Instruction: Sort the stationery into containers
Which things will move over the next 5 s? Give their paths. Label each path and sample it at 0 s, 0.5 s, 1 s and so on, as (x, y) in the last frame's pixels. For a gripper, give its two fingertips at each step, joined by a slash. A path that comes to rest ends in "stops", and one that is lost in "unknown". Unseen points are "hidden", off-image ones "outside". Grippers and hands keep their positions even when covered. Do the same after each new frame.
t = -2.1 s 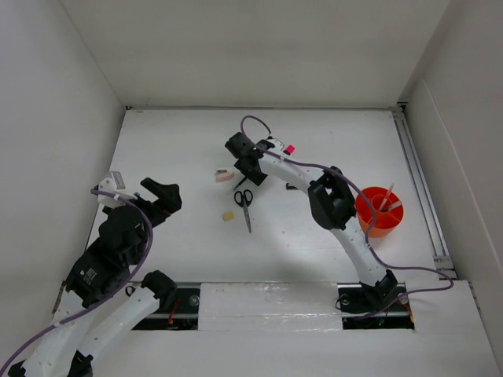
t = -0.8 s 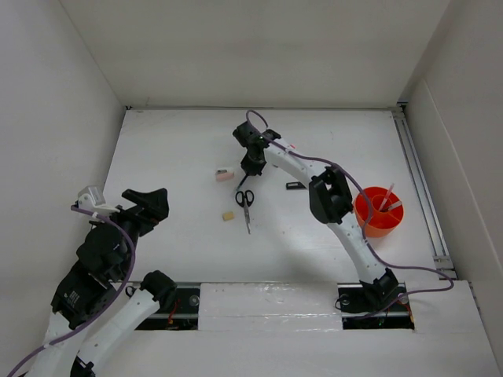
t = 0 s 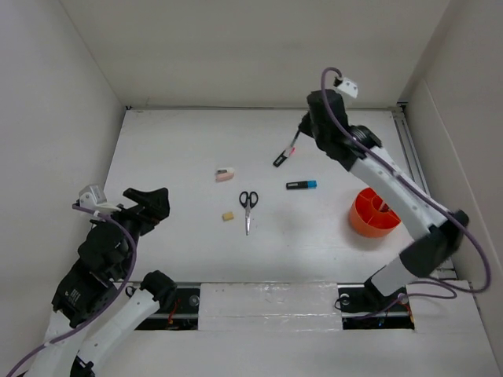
dark pen: (299, 132) (388, 177) hidden hidden hidden hidden hidden hidden hidden hidden hidden
robot's left gripper: (141, 203)/(165, 188) (151, 198)/(179, 185) (152, 197)/(178, 185) (153, 197)/(179, 185) (154, 197)/(180, 186) (153, 197)/(179, 186) (153, 197)/(180, 186) (176, 193)/(205, 180) (207, 198)/(233, 185) (215, 215)/(239, 203) (218, 216)/(238, 206)
robot's right gripper: (305, 117)/(307, 118) (409, 159)/(411, 160) (416, 167)/(417, 168) (413, 173)/(414, 174) (414, 184)/(414, 186) (411, 191)/(412, 192) (407, 181)/(413, 191) (366, 155)/(391, 174) (319, 170)/(344, 171) (323, 190)/(343, 186) (322, 194)/(342, 188)

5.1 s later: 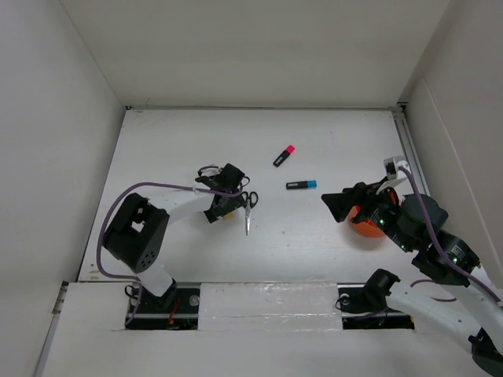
yellow eraser: (228, 216) (228, 216) (228, 216) (233, 208) (244, 186) (249, 179) (250, 177) (251, 176) (256, 174) (328, 183) (386, 188)
robot's left gripper: (219, 216)/(237, 206) (219, 217)/(234, 210) (226, 215)/(232, 212) (228, 215)/(234, 212) (238, 177)/(244, 174) (246, 178)/(252, 174) (245, 175)/(251, 172) (245, 175)/(250, 172) (242, 177)/(254, 170) (215, 167)/(241, 153) (195, 188)/(223, 177)
robot's right gripper: (322, 194)/(342, 189) (325, 195)/(345, 189) (328, 195)/(348, 190) (319, 198)/(337, 192) (277, 198)/(291, 193) (247, 185)/(256, 180) (243, 183)/(252, 179) (244, 177)/(246, 177) (246, 176)/(248, 176) (316, 176)/(319, 177) (399, 192)/(401, 194)

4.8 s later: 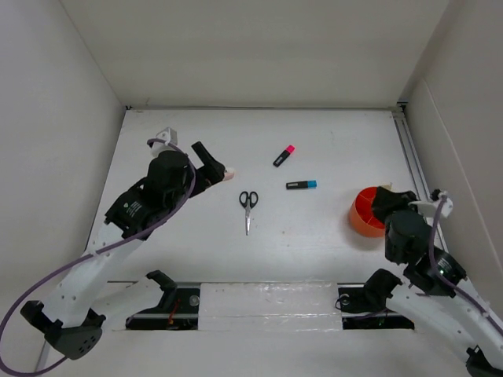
robot's left gripper: (195, 179)/(223, 166) (204, 195)/(232, 187) (203, 191)/(231, 185) (200, 190)/(226, 185) stops
robot's right gripper: (379, 187)/(381, 189) (394, 153)/(397, 155) (407, 137)/(410, 139) (398, 139)/(402, 139) (412, 172)/(416, 171) (410, 187)/(413, 187) (406, 188)/(410, 188) (401, 202)/(404, 202) (397, 201)/(400, 201) stops

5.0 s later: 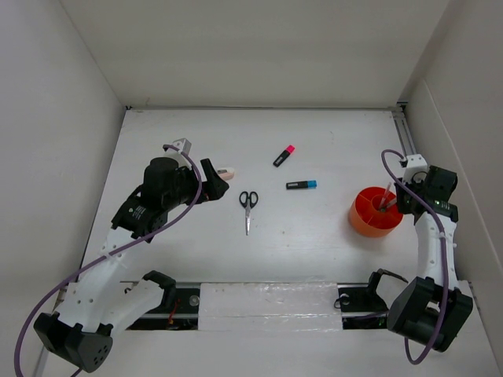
robot's left gripper: (200, 188)/(227, 185) (200, 188)/(227, 185) (201, 188)/(227, 185) (200, 188)/(227, 185) (191, 188)/(219, 181) (197, 192)/(224, 181) (252, 137)/(279, 136) (256, 151)/(279, 157) (264, 158)/(287, 166) (270, 156)/(290, 165) (280, 160)/(283, 161)
robot's right gripper: (395, 201)/(400, 200) (393, 201)/(401, 200) (395, 199)/(403, 197) (418, 173)/(432, 172) (353, 83)/(377, 82) (318, 105)/(343, 105) (341, 128)/(369, 130) (325, 157)/(352, 155) (324, 160)/(350, 156) (321, 164)/(346, 159) (323, 166)/(347, 160)

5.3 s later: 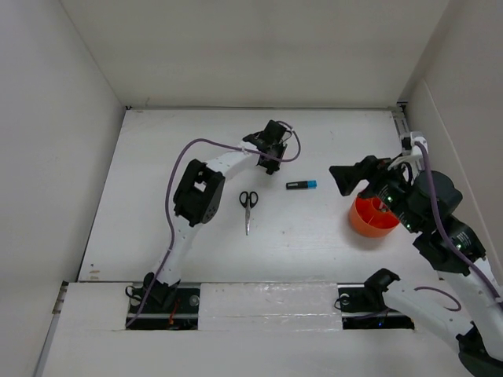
pink-capped highlighter: (274, 164) (285, 162) (295, 163) (291, 160) (289, 160) (287, 157) (300, 156) (346, 149) hidden hidden hidden
robot's left gripper: (272, 167)/(276, 168) (280, 164)/(284, 165) (289, 172)/(294, 174) (286, 164)/(291, 166) (284, 169)/(288, 171) (283, 167)/(288, 169) (269, 166)/(297, 176) (210, 174)/(243, 172) (190, 194)/(222, 190) stops
robot's right gripper: (331, 165)/(354, 162) (322, 137)/(340, 139) (301, 143)/(316, 145) (296, 147)/(310, 149) (286, 150)/(295, 152) (282, 155)/(286, 156) (291, 149)/(295, 150) (355, 148)/(360, 151) (385, 160)/(389, 164) (387, 168)/(391, 171) (386, 174)/(390, 178)

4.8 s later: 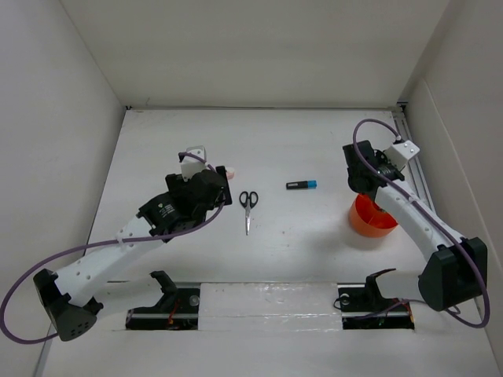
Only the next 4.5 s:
robot's left gripper: (190, 193)/(222, 188) (191, 194)/(223, 190) (191, 193)/(224, 189) (191, 194)/(223, 190) (190, 194)/(223, 190) (198, 194)/(230, 193) (241, 186)/(270, 196) (289, 174)/(303, 193) (295, 167)/(307, 186) (293, 177)/(303, 193)
robot's right gripper: (386, 173)/(390, 177) (384, 178)/(387, 182) (385, 181)/(388, 184) (384, 181)/(388, 184) (382, 181)/(389, 186) (374, 165)/(388, 175) (335, 116)/(362, 128) (349, 148)/(374, 152) (358, 171)/(381, 170) (348, 173)/(372, 170)

